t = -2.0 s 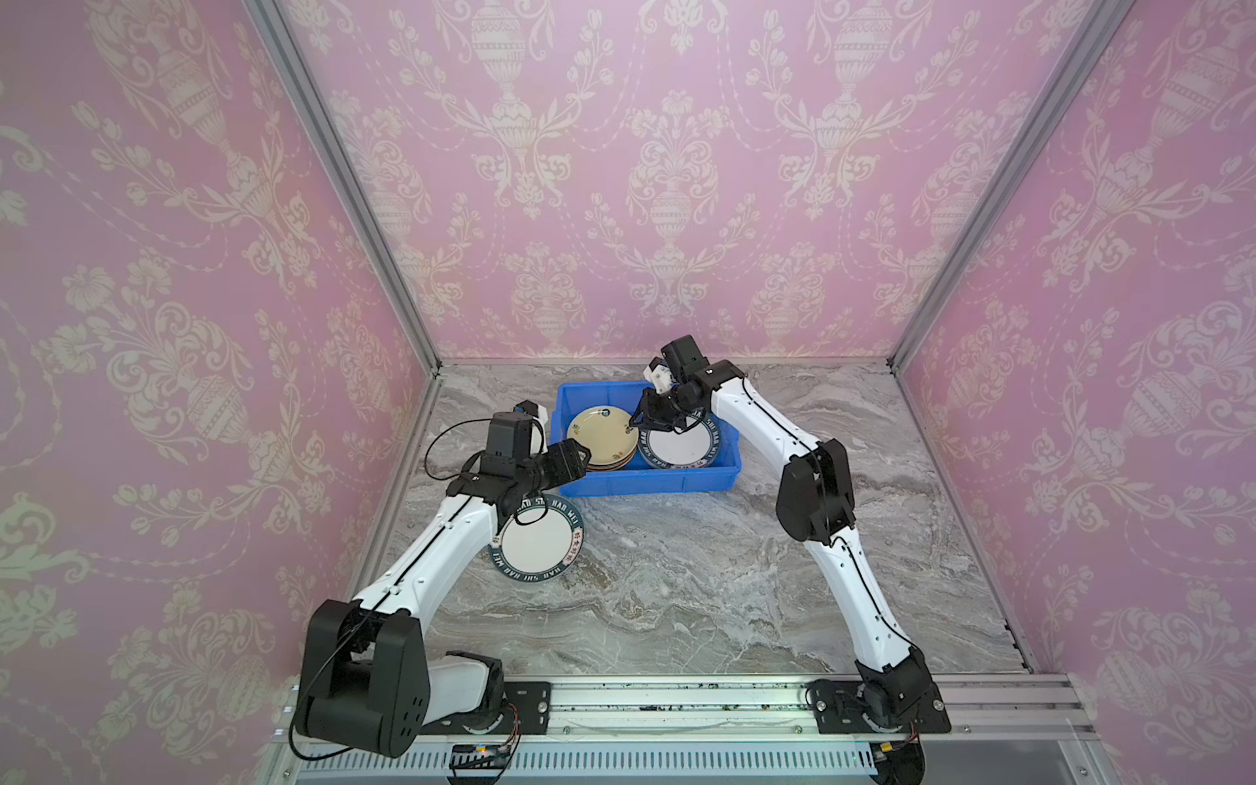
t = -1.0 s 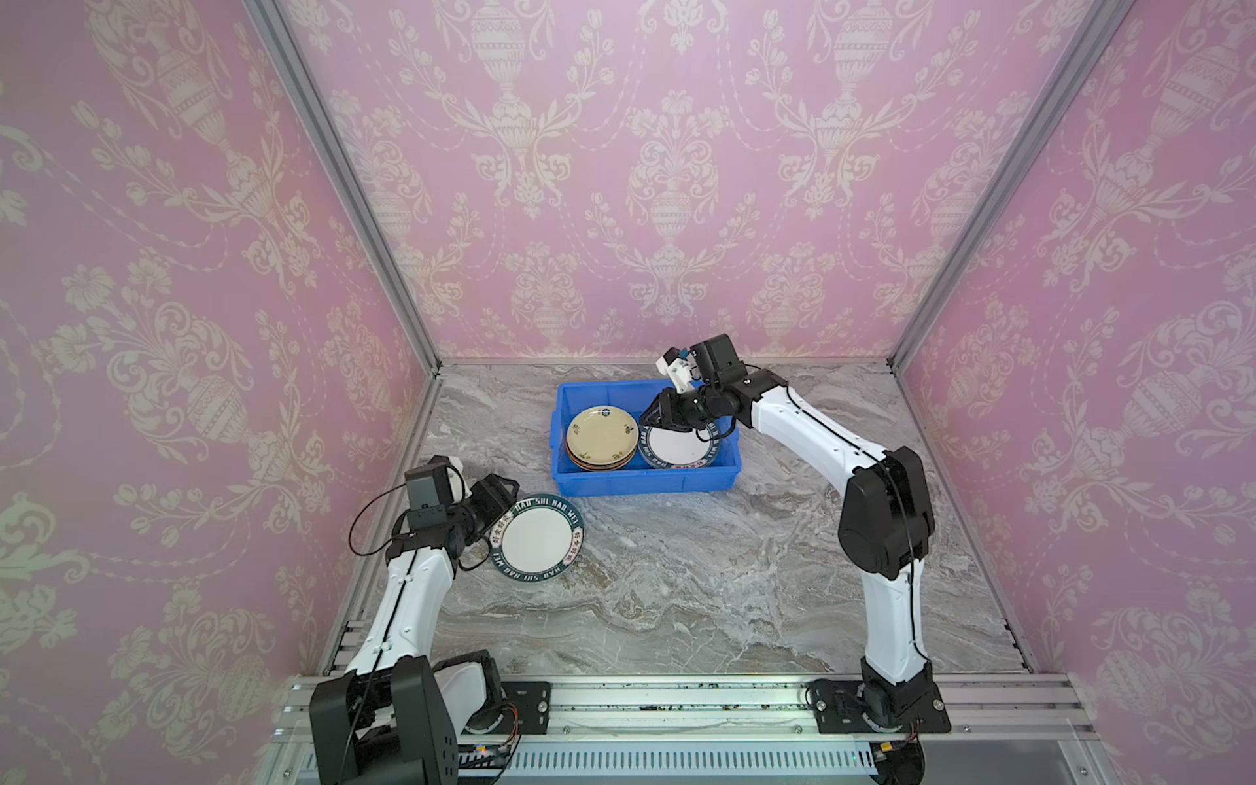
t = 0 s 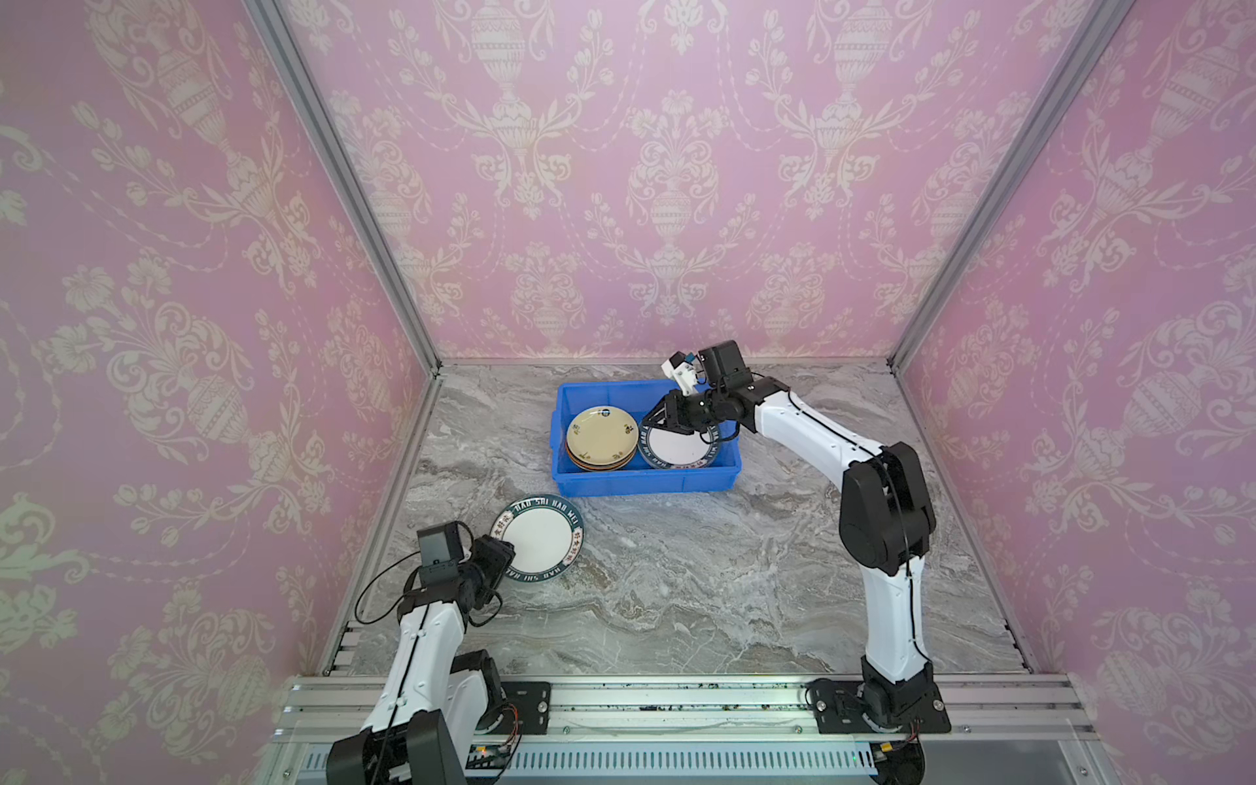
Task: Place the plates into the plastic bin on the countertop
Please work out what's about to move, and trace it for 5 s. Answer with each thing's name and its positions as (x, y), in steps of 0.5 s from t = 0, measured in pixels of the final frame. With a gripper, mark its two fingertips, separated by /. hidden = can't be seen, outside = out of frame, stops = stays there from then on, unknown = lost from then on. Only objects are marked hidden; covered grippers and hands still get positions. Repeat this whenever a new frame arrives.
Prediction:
white plate with green lettered rim: (536, 538) (537, 538) (538, 538) (538, 538) (539, 538) (535, 528) (523, 522) (511, 517) (525, 454) (627, 416) (674, 420)
robot's left gripper: (498, 573)/(512, 547) (501, 565)/(507, 552) (501, 573)/(505, 564) (497, 573)/(505, 557) (501, 564)/(505, 554) (503, 556)/(505, 553) (490, 558)/(491, 556) (474, 538)/(475, 536) (477, 466)/(479, 465) (589, 409)/(591, 408) (637, 416)/(639, 415)
robot's right gripper: (644, 421)/(650, 423) (642, 414)/(648, 416) (642, 415)/(648, 417) (641, 421)/(647, 423) (642, 425)/(648, 427) (641, 425)/(647, 427) (651, 420)/(657, 422) (661, 404)/(667, 406) (684, 402)/(691, 404) (728, 397)/(735, 401) (742, 399)/(748, 403)

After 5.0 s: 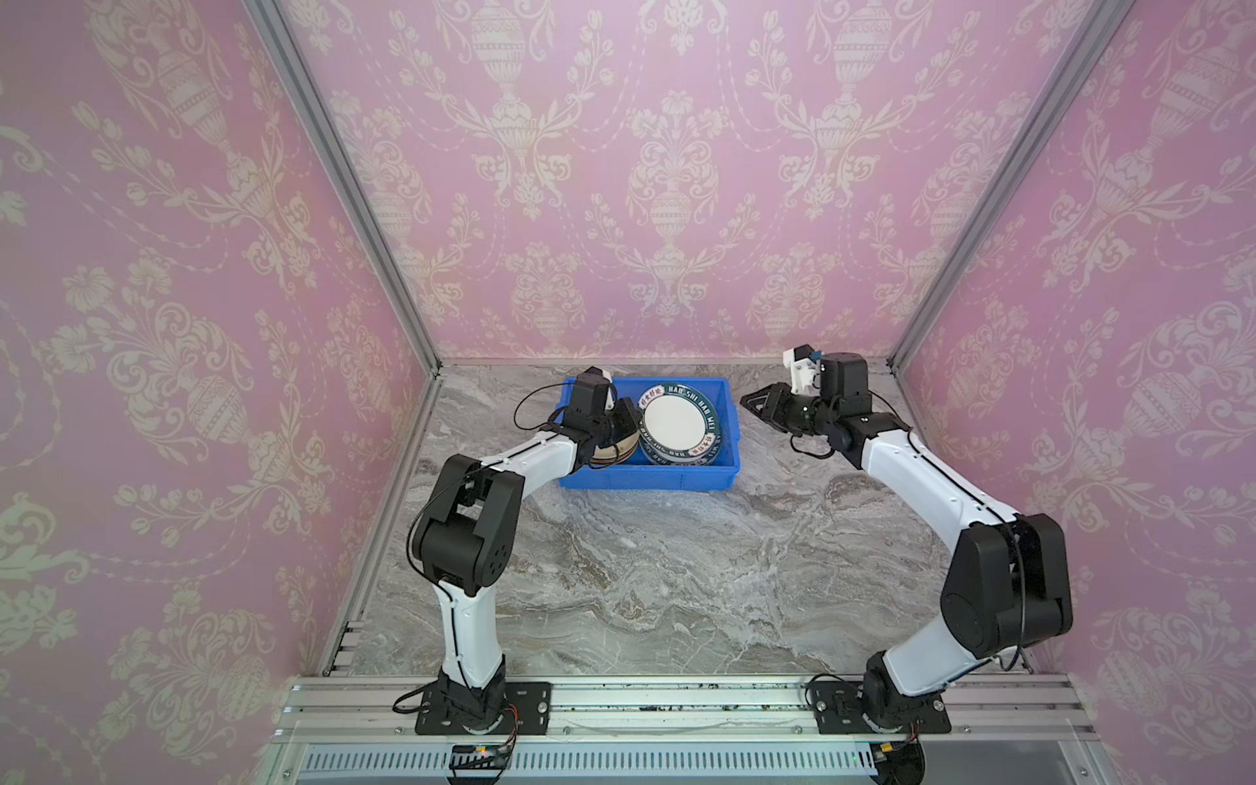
robot's left gripper: (639, 416)/(640, 415) (649, 415)/(650, 414) (649, 421)/(651, 420) (649, 423)/(663, 414) (640, 425)/(660, 416) (638, 421)/(659, 413) (660, 410)/(681, 405) (616, 400)/(661, 400) (531, 451)/(584, 458) (460, 484)/(513, 475) (467, 493)/(515, 484)
robot's right gripper: (742, 400)/(748, 404) (745, 411)/(751, 415) (744, 415)/(750, 419) (744, 415)/(750, 419) (744, 419)/(751, 424) (744, 419)/(751, 424) (748, 422)/(755, 426) (756, 439)/(790, 450) (773, 454)/(817, 460) (786, 453)/(833, 458) (786, 462)/(835, 461)

